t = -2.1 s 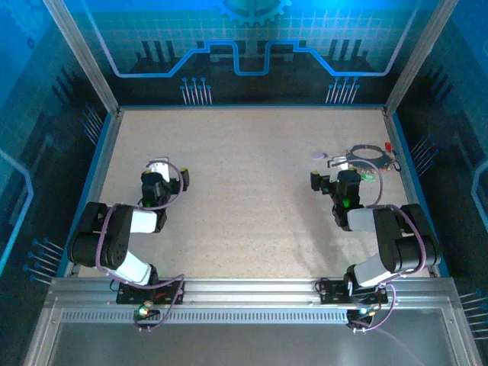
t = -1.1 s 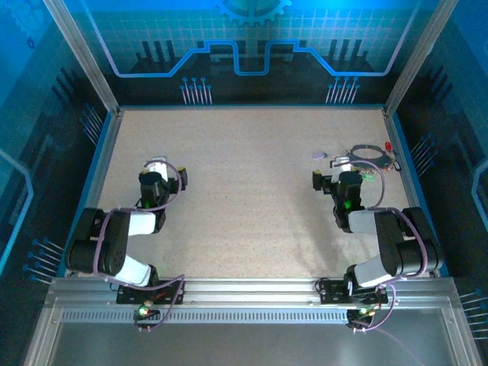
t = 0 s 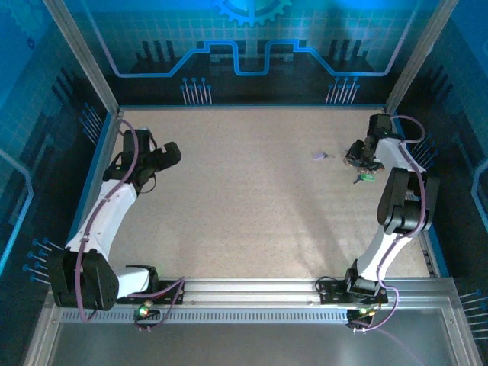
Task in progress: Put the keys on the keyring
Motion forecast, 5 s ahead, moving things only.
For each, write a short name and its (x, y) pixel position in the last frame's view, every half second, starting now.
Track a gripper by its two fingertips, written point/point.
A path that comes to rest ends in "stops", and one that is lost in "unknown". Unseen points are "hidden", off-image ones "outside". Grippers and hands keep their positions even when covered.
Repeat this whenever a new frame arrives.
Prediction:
robot's right gripper: (351, 157)/(362, 164) (349, 159)/(357, 164) (350, 164)/(352, 166) (349, 166)/(352, 170) (351, 159)/(356, 165) (354, 159)/(357, 164) (354, 162)/(356, 166) (351, 166)/(353, 170) (354, 165)/(356, 169) (353, 162)/(357, 167) (350, 157)/(354, 161)

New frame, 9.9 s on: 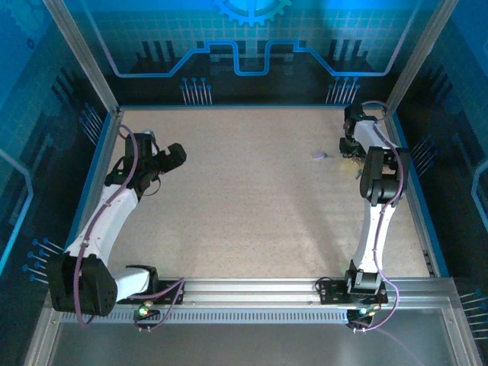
metal keyring plate with tagged keys: (370, 157) (370, 157) (370, 157) (370, 157) (370, 157) (370, 157) (363, 158) (353, 160) (319, 169) (279, 185) (263, 193)
robot's left gripper: (155, 164)/(179, 152) (155, 164)/(179, 152) (155, 164)/(179, 152) (155, 164)/(179, 152) (155, 164)/(179, 152) (155, 164)/(179, 152) (155, 164)/(179, 152) (165, 158)/(187, 149) (208, 161)/(224, 176) (242, 190)/(252, 205) (252, 196)/(260, 209)
robot's right gripper: (351, 157)/(357, 157) (356, 156)/(362, 157) (362, 153)/(369, 157) (357, 159)/(364, 163) (357, 160)/(363, 164) (360, 162)/(361, 163) (361, 163)/(361, 163) (359, 147)/(359, 147) (325, 157)/(325, 157) (280, 174)/(281, 174) (263, 183)/(264, 183)

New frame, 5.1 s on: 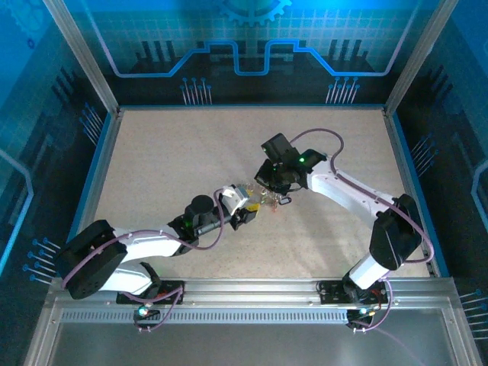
metal keyring plate with tagged keys: (262, 194) (258, 195) (258, 194) (256, 195) (257, 197) (257, 198) (256, 197) (256, 194) (252, 194) (251, 199) (252, 207)
robot's left gripper: (251, 194)/(259, 205) (254, 190)/(260, 198) (251, 184)/(257, 190) (246, 185)/(252, 191) (243, 186)/(249, 192) (247, 190)/(252, 195) (250, 192)/(251, 194) (251, 190)/(251, 190) (250, 186)/(251, 187) (247, 189)/(247, 189) (250, 198)/(250, 198)
robot's right gripper: (262, 183)/(262, 184) (258, 186)/(258, 187) (257, 185)/(257, 185) (257, 187)/(258, 187) (255, 189)/(256, 189) (253, 193)/(253, 193) (253, 192)/(253, 192) (251, 184)/(261, 194) (255, 158)/(265, 157) (262, 184)/(267, 168) (258, 206)/(257, 193)

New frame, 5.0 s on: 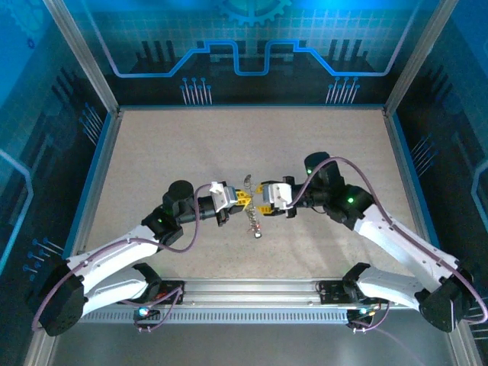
robot's left gripper: (250, 198)/(250, 198) (251, 202)/(251, 202) (252, 201)/(252, 202) (252, 201)/(252, 202) (247, 193)/(250, 206) (251, 199)/(253, 211) (252, 199)/(253, 206) (249, 197)/(251, 203) (250, 199)/(252, 205) (250, 199)/(251, 200) (248, 200)/(249, 200)
robot's right gripper: (258, 206)/(257, 193) (256, 203)/(256, 192) (256, 204)/(255, 197) (254, 201)/(254, 201) (256, 201)/(256, 201) (256, 201)/(256, 201) (255, 202)/(255, 202) (254, 201)/(254, 201) (254, 201)/(254, 201) (254, 205)/(253, 193) (275, 161)/(285, 145)

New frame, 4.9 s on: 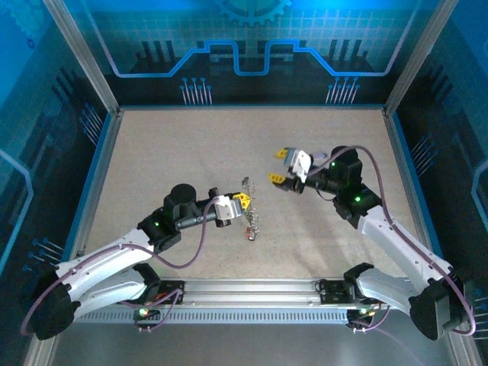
metal keyring plate with tagged keys: (249, 209) (247, 209) (246, 220) (246, 215) (244, 211) (242, 206) (245, 211) (243, 208) (241, 204) (238, 199) (235, 193)
key with purple tag: (323, 156) (323, 156) (323, 156) (323, 156) (323, 156) (323, 156) (321, 156) (320, 156) (304, 158) (284, 160) (275, 174)
robot's left gripper: (249, 199)/(249, 199) (247, 203)/(247, 204) (245, 211)/(245, 212) (244, 205)/(244, 206) (241, 200)/(241, 201) (241, 200)/(241, 201) (242, 200)/(242, 201) (242, 199)/(242, 200) (237, 190)/(237, 191) (235, 186)/(235, 186) (234, 186)/(234, 186)
robot's right gripper: (269, 173)/(275, 157) (320, 132)/(336, 138) (318, 151)/(332, 158) (322, 151)/(330, 155) (322, 149)/(327, 152) (322, 152)/(329, 155) (321, 154)/(325, 155) (322, 155)/(323, 155) (321, 157)/(321, 157) (285, 151)/(285, 151) (266, 166)/(266, 166)

